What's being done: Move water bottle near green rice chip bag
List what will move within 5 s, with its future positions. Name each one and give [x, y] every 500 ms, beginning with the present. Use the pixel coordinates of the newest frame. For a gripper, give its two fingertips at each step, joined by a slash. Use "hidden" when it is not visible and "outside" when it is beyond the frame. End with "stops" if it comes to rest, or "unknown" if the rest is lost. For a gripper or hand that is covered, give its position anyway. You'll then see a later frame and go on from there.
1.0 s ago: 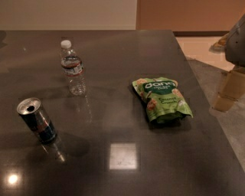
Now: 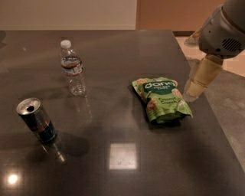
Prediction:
clear plastic water bottle: [73, 69] [73, 69] [73, 69] [73, 69] [73, 69] [73, 69] [73, 69] [73, 69] [73, 69] [75, 68] [82, 65]
robot gripper: [188, 99]/[185, 44] [161, 90]/[162, 39] [134, 82]/[139, 35] [111, 75]/[119, 31] [94, 73]/[105, 30] [82, 73]/[93, 31] [74, 74]/[85, 33] [68, 75]/[80, 35] [62, 73]/[71, 44] [64, 66]/[70, 52] [71, 62]/[77, 49]

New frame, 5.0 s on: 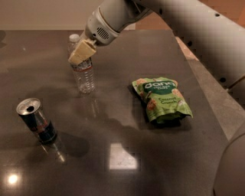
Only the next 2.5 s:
clear plastic water bottle: [82, 65] [100, 65] [112, 66] [120, 70] [125, 73] [125, 74]
robot gripper: [71, 62]/[77, 49] [90, 60]/[95, 48] [103, 62]/[107, 50] [113, 65]/[116, 52] [118, 69]/[121, 56] [118, 71]/[121, 57]

